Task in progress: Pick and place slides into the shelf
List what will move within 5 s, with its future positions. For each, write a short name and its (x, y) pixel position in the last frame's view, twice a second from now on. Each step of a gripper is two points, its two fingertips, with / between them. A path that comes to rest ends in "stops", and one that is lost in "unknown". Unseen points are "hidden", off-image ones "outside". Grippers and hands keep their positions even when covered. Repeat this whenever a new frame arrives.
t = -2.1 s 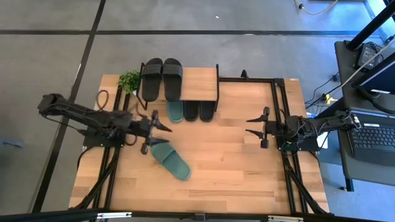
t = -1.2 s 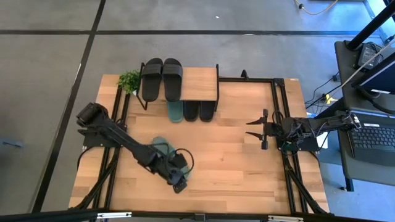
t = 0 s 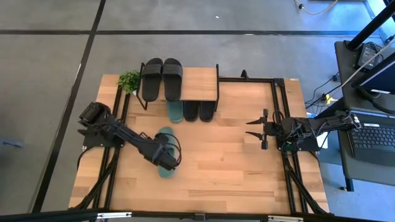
teal slide sandal: (165, 152) (165, 150) (165, 150) (165, 150) (164, 150) (160, 149) (157, 149) (157, 149) (157, 149) (157, 142) (157, 135)
robot's left gripper: (151, 145)/(157, 150) (150, 140)/(155, 145) (166, 145)/(170, 152) (184, 146)/(185, 154) (181, 147)/(182, 155) (176, 147)/(178, 154) (172, 146)/(173, 153) (173, 152)/(174, 160) (157, 179)/(158, 188) (157, 176)/(158, 185) (155, 161)/(158, 168)

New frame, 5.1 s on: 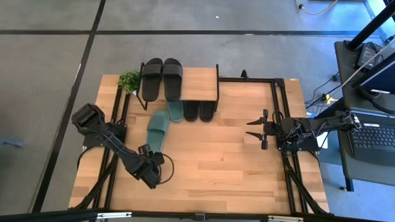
teal slide sandal: (157, 133) (156, 131) (156, 131) (156, 131) (155, 131) (156, 119) (156, 110) (157, 103) (158, 99) stops
robot's left gripper: (155, 158)/(157, 166) (153, 155)/(156, 162) (150, 154)/(152, 162) (146, 156)/(147, 164) (146, 154)/(147, 162) (147, 145)/(150, 152) (150, 136)/(154, 142) (154, 128)/(158, 134) (157, 120)/(161, 126) (164, 140)/(166, 146) (169, 118)/(168, 126)
robot's right gripper: (246, 132)/(246, 125) (246, 132)/(246, 125) (246, 132)/(246, 125) (246, 132)/(246, 125) (246, 132)/(246, 125) (246, 132)/(246, 125) (246, 132)/(246, 125) (246, 132)/(246, 125) (246, 132)/(246, 125) (245, 131)/(246, 123) (251, 121)/(252, 113)

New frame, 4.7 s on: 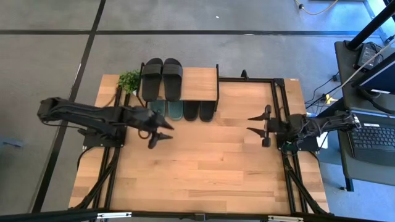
robot's left gripper: (174, 132)/(173, 139) (162, 113)/(162, 122) (154, 115)/(153, 123) (155, 117)/(154, 125) stops
robot's right gripper: (246, 128)/(247, 120) (251, 117)/(253, 109) (248, 118)/(250, 110) (245, 119)/(247, 112) stops

